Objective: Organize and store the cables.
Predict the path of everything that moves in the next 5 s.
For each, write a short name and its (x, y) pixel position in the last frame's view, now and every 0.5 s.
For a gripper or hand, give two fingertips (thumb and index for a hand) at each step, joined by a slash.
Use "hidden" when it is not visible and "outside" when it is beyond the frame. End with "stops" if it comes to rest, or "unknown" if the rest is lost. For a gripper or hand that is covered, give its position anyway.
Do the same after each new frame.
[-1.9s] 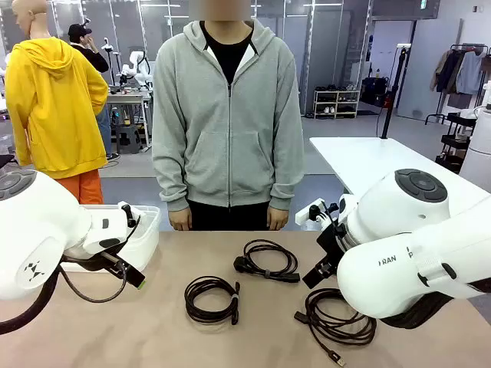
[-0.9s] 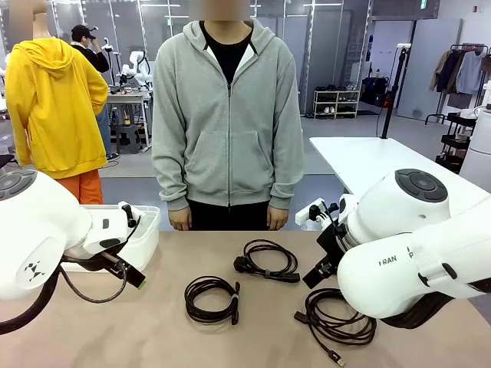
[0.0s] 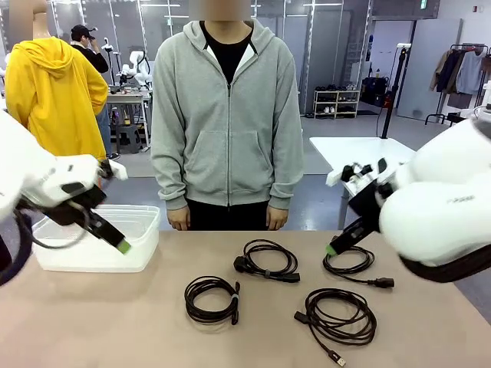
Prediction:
black power cord with round plug: (354, 261) (354, 261) (354, 261) (354, 261) (354, 261) (354, 261) (352, 261) (350, 260) (341, 240) (316, 192) (296, 158)
left gripper: (127, 250)/(128, 246) (63, 212)/(64, 208) outside outside outside outside outside outside outside outside outside
right gripper: (328, 253)/(327, 248) (391, 214)/(390, 210) (476, 215)/(475, 210) outside outside outside outside outside outside outside outside
hand on the left: (189, 226)/(185, 232) (188, 226)/(184, 232) (184, 228)/(180, 232) (178, 228)/(173, 234) (173, 230)/(168, 235) (182, 229)/(177, 235) (198, 228)/(193, 233) (215, 227)/(210, 232) (231, 223)/(228, 229) (260, 193)/(261, 204) (301, 155)/(300, 169)
hand on the right: (267, 225)/(270, 231) (266, 225)/(269, 230) (262, 225)/(265, 230) (257, 223)/(260, 229) (255, 222)/(259, 227) (290, 215)/(295, 222) (306, 229)/(313, 235) (314, 247)/(324, 252) (318, 230)/(327, 233) (304, 176)/(309, 182) (292, 140)/(295, 152)

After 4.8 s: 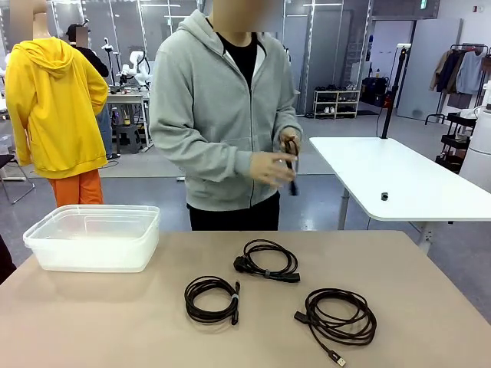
black power cord with round plug: (291, 161) (303, 153) (319, 145) (343, 134) (345, 143) (343, 148) (328, 143) (307, 134) (293, 134) (298, 130) (305, 134)
left gripper: outside outside outside (47, 188)/(37, 158) (84, 195)/(79, 163) (98, 200)/(96, 167) (119, 203)/(118, 171) (191, 216)/(195, 189) (232, 234)/(236, 209) (254, 259)/(256, 234) (260, 262)/(261, 237)
hand on the left: (294, 158)/(294, 174) (312, 150)/(310, 161) (337, 152)/(334, 160) (373, 169)/(371, 178) (372, 166)/(374, 170) (356, 140)/(357, 147) (327, 134)/(329, 143) (297, 137)/(297, 144) (281, 138)/(278, 145) (284, 126)/(286, 134) (298, 131)/(296, 139)
hand on the right: (285, 140)/(289, 150) (301, 140)/(304, 154) (322, 137)/(324, 152) (349, 127)/(352, 140) (352, 135)/(351, 148) (351, 138)/(346, 154) (332, 135)/(329, 149) (306, 125)/(304, 137) (290, 124)/(294, 134) (297, 118)/(300, 128) (303, 124)/(307, 135)

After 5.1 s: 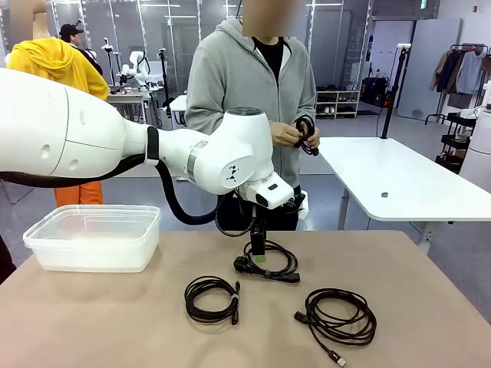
left gripper: (260, 261)/(262, 237) (261, 260)/(262, 235) (260, 248)/(262, 226) (262, 251)/(263, 231) (264, 269)/(265, 248) (266, 274)/(266, 253) (269, 287)/(268, 264) (267, 290)/(267, 267) (266, 288)/(266, 271) (266, 285)/(266, 274) (267, 277)/(267, 270)
hand on the left: (301, 133)/(298, 140) (301, 131)/(300, 137) (300, 132)/(301, 139) (298, 127)/(300, 134) (297, 129)/(298, 138) (302, 129)/(299, 140) (304, 129)/(305, 136) (302, 117)/(311, 126) (303, 114)/(311, 124) (305, 115)/(311, 126) (306, 117)/(311, 127)

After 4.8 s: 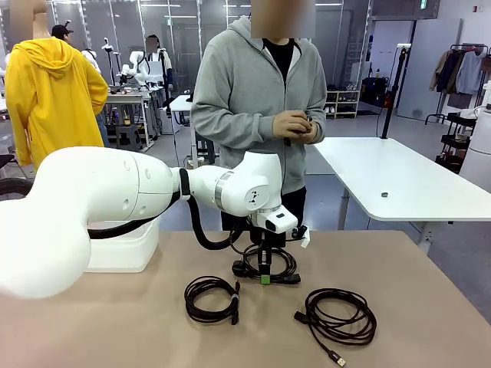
black power cord with grey strap: (266, 265) (270, 250) (272, 239) (272, 241) (267, 232) (236, 208) (201, 194) (154, 187) (119, 195) (100, 206) (85, 217)
black power cord with round plug: (302, 130) (301, 131) (300, 133) (298, 136) (304, 139) (303, 139) (300, 139) (298, 140) (305, 146) (313, 147) (321, 147)
left gripper: (265, 284)/(265, 277) (269, 267)/(269, 261) (271, 254)/(271, 248) (271, 257)/(271, 251) (265, 246)/(265, 240) (232, 221)/(233, 216) (196, 208)/(197, 203) (150, 199)/(150, 194) (115, 206)/(116, 201) (97, 217)/(98, 212) (83, 228)/(84, 223)
hand on the left: (306, 116)/(311, 127) (307, 118)/(311, 127) (308, 120)/(310, 128) (311, 123)/(309, 129) (310, 114)/(314, 121) (311, 117)/(312, 123) (312, 123)/(310, 131) (310, 131)/(314, 140) (314, 134)/(318, 143) (324, 133)/(325, 142) (334, 132)/(332, 140)
hand on the right: (310, 123)/(302, 136) (310, 121)/(306, 133) (310, 119)/(309, 131) (308, 118)/(311, 128) (311, 113)/(312, 125) (310, 114)/(313, 123) (310, 117)/(312, 127) (311, 130)/(315, 140) (316, 134)/(318, 144) (324, 132)/(327, 141) (334, 130)/(337, 136)

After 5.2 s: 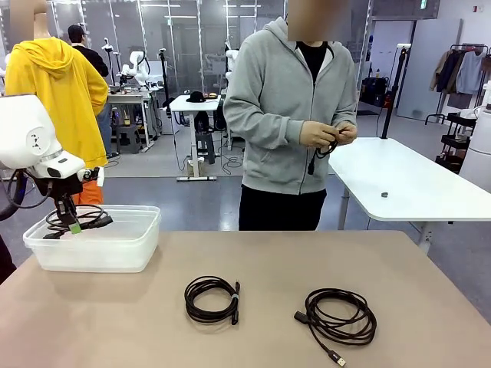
black power cord with grey strap: (78, 222) (81, 222) (85, 222) (87, 226) (90, 232) (91, 235) (93, 238) stops
black power cord with round plug: (324, 147) (325, 174) (327, 202) (341, 232) (363, 266) stops
black USB extension cable: (338, 320) (338, 320) (338, 320) (338, 320) (338, 320) (338, 320) (338, 320) (338, 320) (338, 320) (321, 290) (299, 251)
left gripper: (77, 232)/(78, 227) (82, 232)/(84, 227) (88, 232)/(90, 226) (91, 235)/(93, 230) (92, 241)/(94, 235) (94, 238)/(96, 231) (96, 235)/(98, 227) (97, 235)/(98, 226) (97, 235)/(98, 226) (92, 226)/(93, 219) (86, 216)/(87, 210)
hand on the left: (338, 132)/(335, 140) (327, 158)/(325, 171) (316, 185)/(315, 202) (276, 205)/(275, 219) (216, 221)/(214, 228) (221, 228)/(216, 235) (225, 236)/(218, 242) (250, 225)/(247, 232) (311, 247)/(310, 265) (313, 236)/(311, 253) (298, 214)/(295, 227)
hand on the right: (338, 129)/(341, 134) (337, 164)/(343, 170) (337, 198)/(346, 206) (353, 227)/(364, 236) (379, 251)/(392, 261) (348, 228)/(356, 237) (318, 205)/(321, 213) (321, 224)/(326, 228) (320, 206)/(323, 211) (325, 198)/(327, 204) (332, 194)/(335, 202)

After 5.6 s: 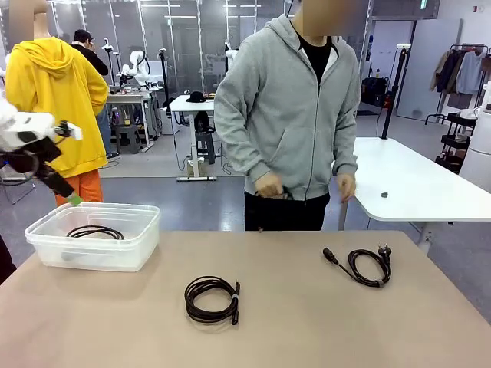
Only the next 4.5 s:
black USB extension cable: (274, 205) (317, 182) (326, 167) (312, 157) (297, 147) (279, 148) (259, 152) (255, 151) (261, 145) (265, 141)
left gripper: (78, 204)/(80, 199) (51, 220)/(52, 214) outside outside outside outside outside outside outside outside
hand on the left: (282, 189)/(276, 195) (323, 164)/(318, 172) (328, 151)/(325, 160) (307, 145)/(309, 155) (287, 139)/(292, 150) (273, 144)/(273, 153) (259, 152)/(254, 157) (257, 149)/(252, 154) (262, 138)/(262, 145) (265, 130)/(269, 138)
hand on the right: (340, 190)/(344, 200) (367, 192)/(373, 195) (361, 180)/(367, 183) (333, 159)/(339, 167) (305, 138)/(310, 150) (286, 135)/(289, 148) (268, 138)/(270, 149) (264, 134)/(264, 145) (268, 127)/(267, 137) (272, 121)/(270, 131)

